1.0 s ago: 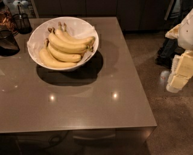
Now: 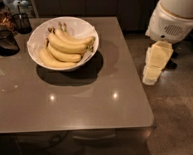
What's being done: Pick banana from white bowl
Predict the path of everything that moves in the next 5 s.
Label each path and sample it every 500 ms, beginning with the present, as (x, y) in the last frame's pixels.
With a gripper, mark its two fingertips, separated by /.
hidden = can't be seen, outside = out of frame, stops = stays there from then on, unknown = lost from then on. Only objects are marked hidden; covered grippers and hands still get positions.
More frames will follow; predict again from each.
robot gripper: (148, 83)/(147, 34) (131, 77)/(131, 31) (127, 75)/(128, 30) (105, 76)/(110, 32) (94, 77)/(100, 33) (85, 76)/(95, 33) (71, 69)/(88, 33) (63, 63)/(83, 33) (64, 58)/(83, 36) (63, 54)/(80, 35) (60, 51)/(76, 35)

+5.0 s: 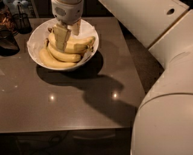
yellow banana: (66, 45) (66, 45) (66, 45) (66, 45) (66, 45) (66, 45) (66, 45) (66, 45) (66, 43) (65, 38) (62, 37)
robot gripper: (60, 51)/(76, 35) (58, 49)/(72, 35) (56, 49)/(69, 35) (55, 50)/(68, 37) (55, 51)/(67, 38) (56, 52)/(66, 41) (58, 51)/(65, 42) (59, 50)/(66, 42) (60, 47)/(67, 40) (61, 43)/(68, 35) (58, 43)/(65, 35)

